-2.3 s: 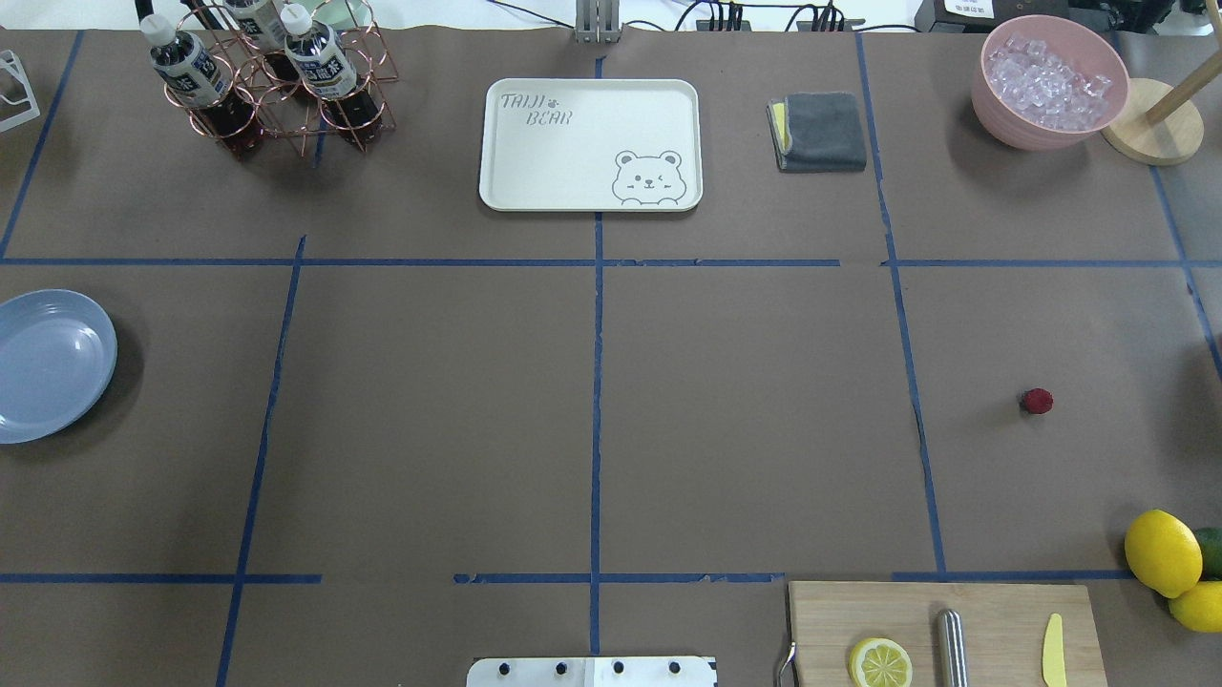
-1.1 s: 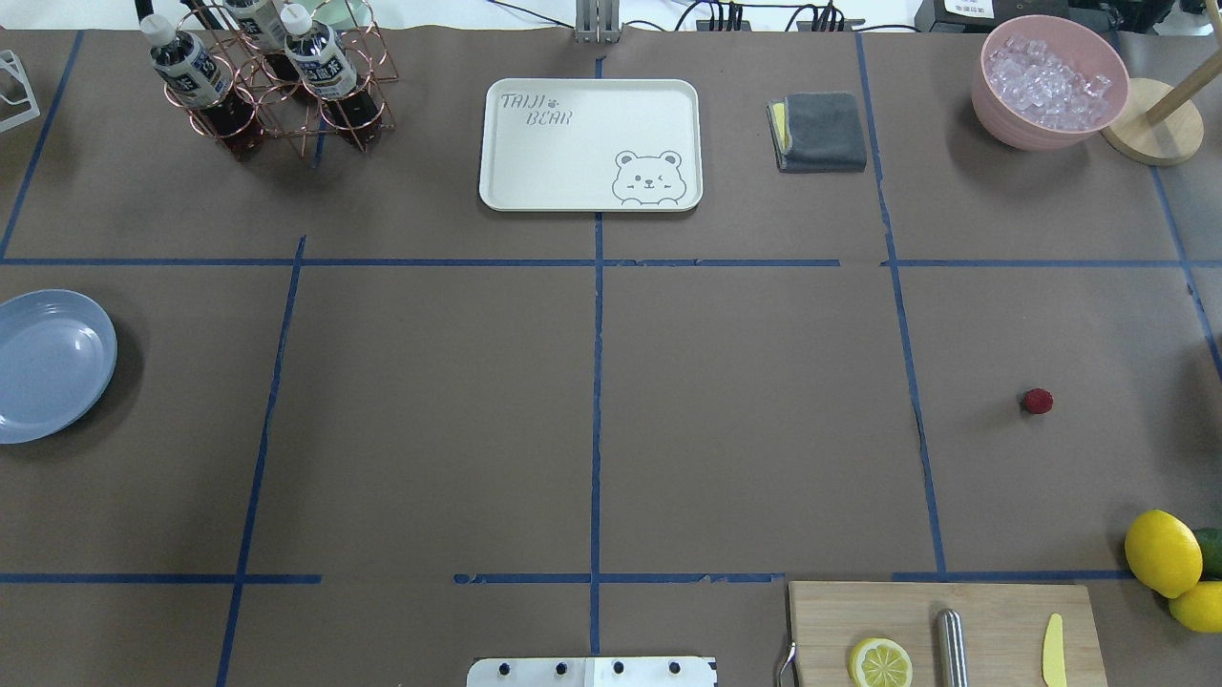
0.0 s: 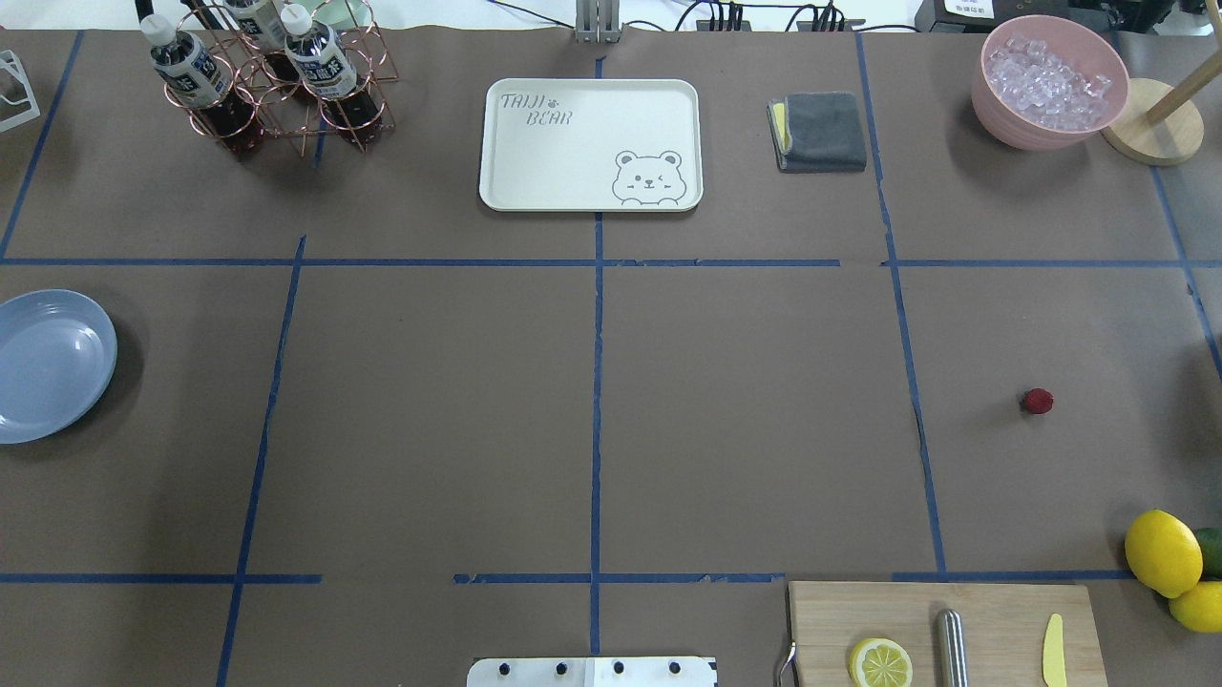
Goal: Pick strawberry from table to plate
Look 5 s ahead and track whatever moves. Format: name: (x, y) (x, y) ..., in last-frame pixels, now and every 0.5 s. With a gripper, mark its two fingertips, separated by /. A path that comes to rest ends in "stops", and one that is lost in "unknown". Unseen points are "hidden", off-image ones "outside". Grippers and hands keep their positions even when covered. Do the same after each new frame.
blue plate: (34, 366) (34, 366) (34, 366) (34, 366) (45, 368) (106, 337) (290, 340) (544, 373) (575, 380) (583, 385) (592, 390)
left gripper: outside outside outside outside outside (67, 290)/(57, 296) (220, 314)/(211, 320) (471, 353)/(462, 359) (504, 359)/(494, 365) (514, 362)/(505, 367) (525, 364)/(515, 370)

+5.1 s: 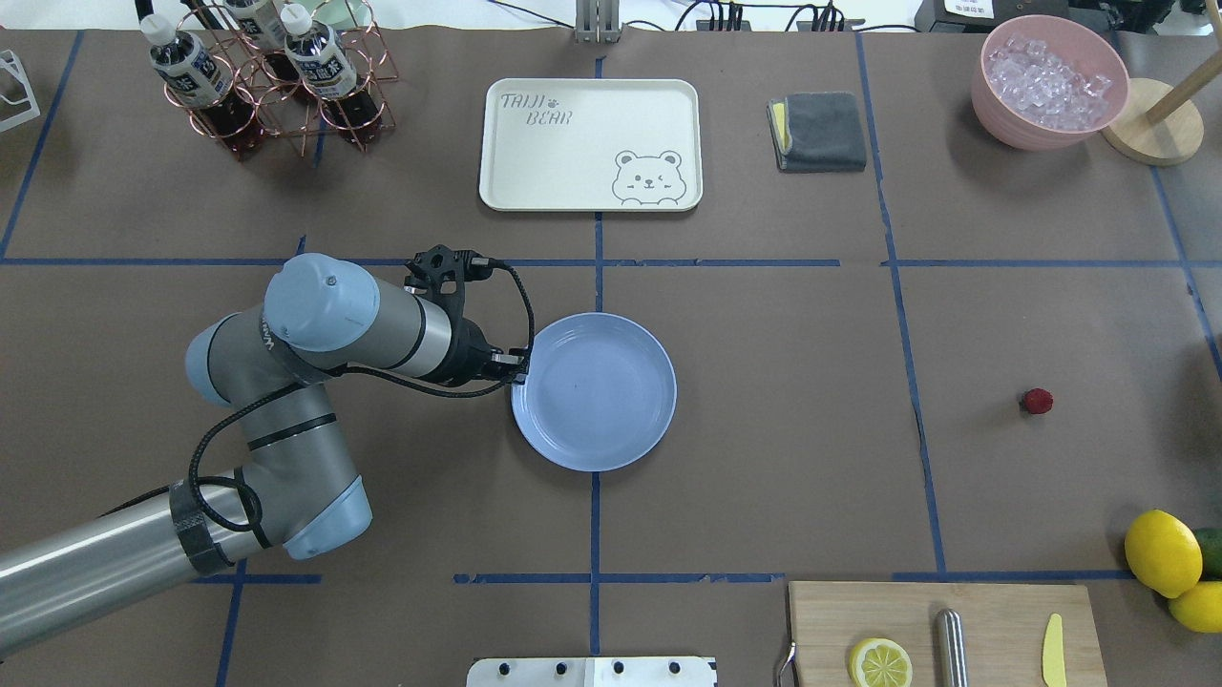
left gripper: (527, 365)/(517, 370) (520, 348)/(496, 353) (350, 247)/(326, 249) (82, 132)/(61, 130) outside outside outside outside outside outside outside
right gripper: outside outside outside outside (1163, 245)/(1187, 246) (1061, 277)/(1087, 277) (1036, 320)/(1063, 320) (1019, 364)/(1048, 364) (1013, 384)/(1044, 385) (1009, 397)/(1042, 399) (1011, 399)/(1041, 400)

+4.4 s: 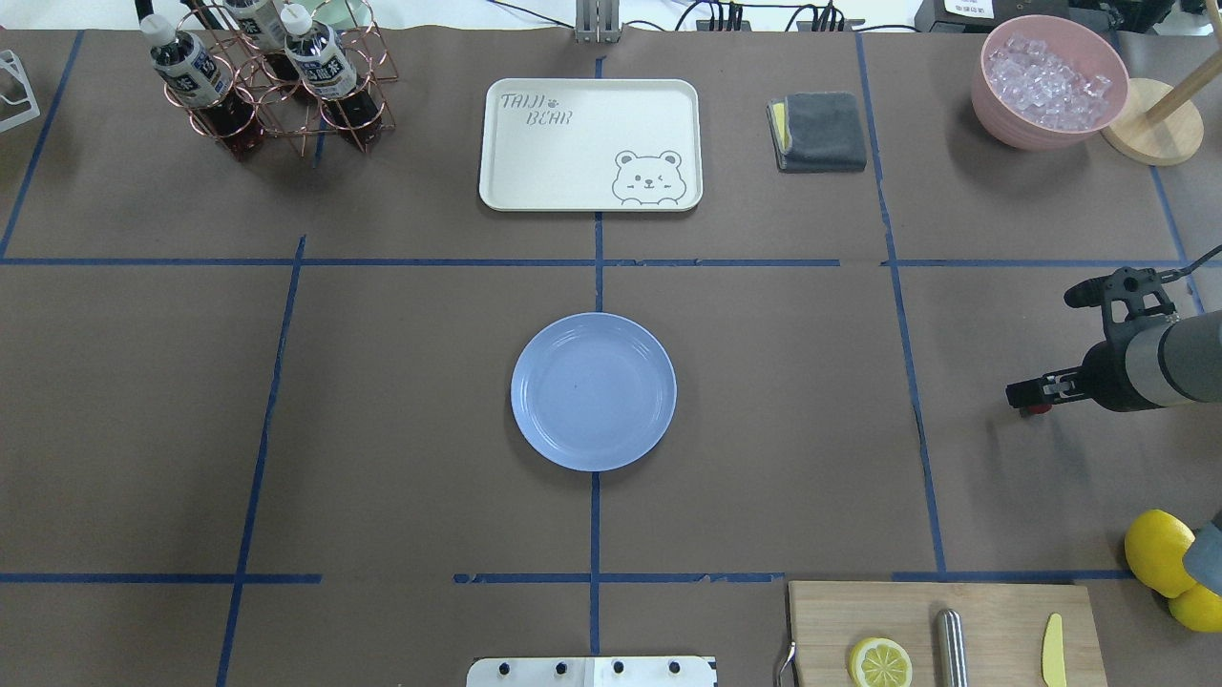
small red strawberry: (1035, 401) (1035, 401) (1035, 401) (1034, 399) (936, 371) (848, 347) hidden hidden hidden hidden (596, 395)
right gripper: (1008, 397)/(1042, 399) (1010, 398)/(1041, 400) (1013, 400)/(1040, 400) (1014, 399)/(1039, 399) (919, 366)/(944, 368) (780, 345)/(805, 348) (667, 360)/(691, 361) (576, 375)/(601, 375) (582, 389)/(607, 389) (577, 389)/(613, 389) (572, 323)/(617, 325)

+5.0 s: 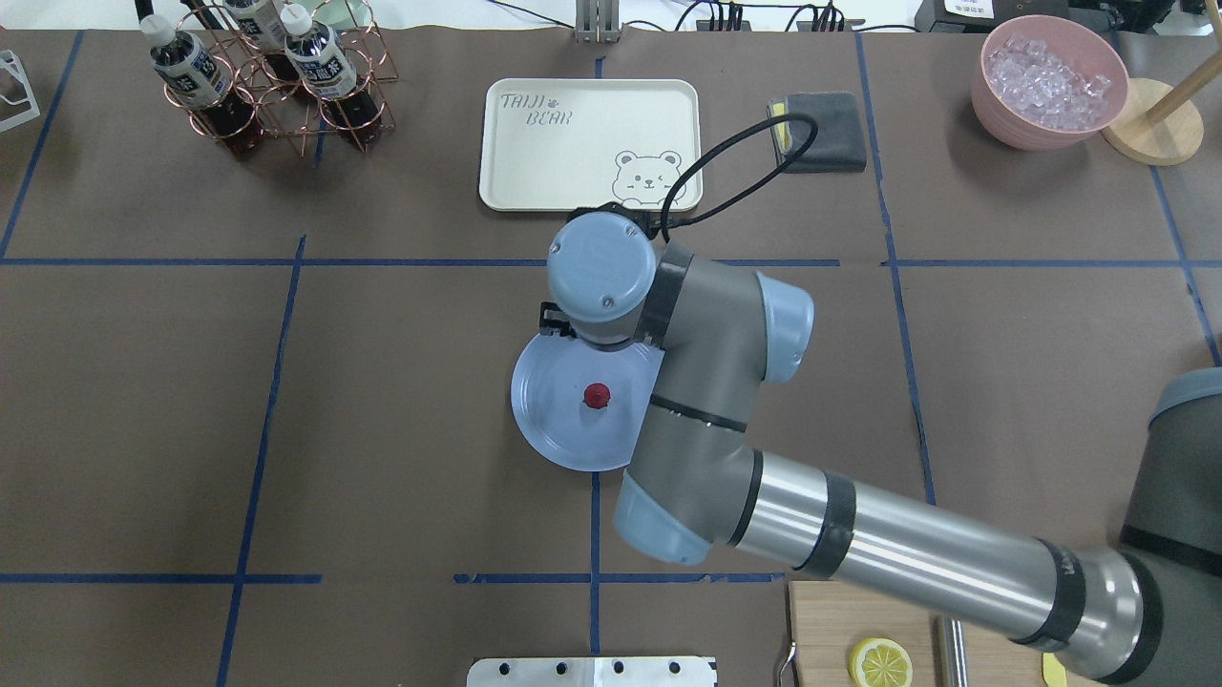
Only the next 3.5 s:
right gripper: (550, 328)/(596, 330) (871, 250)/(904, 249) (1096, 195)/(1121, 193) outside outside outside outside outside

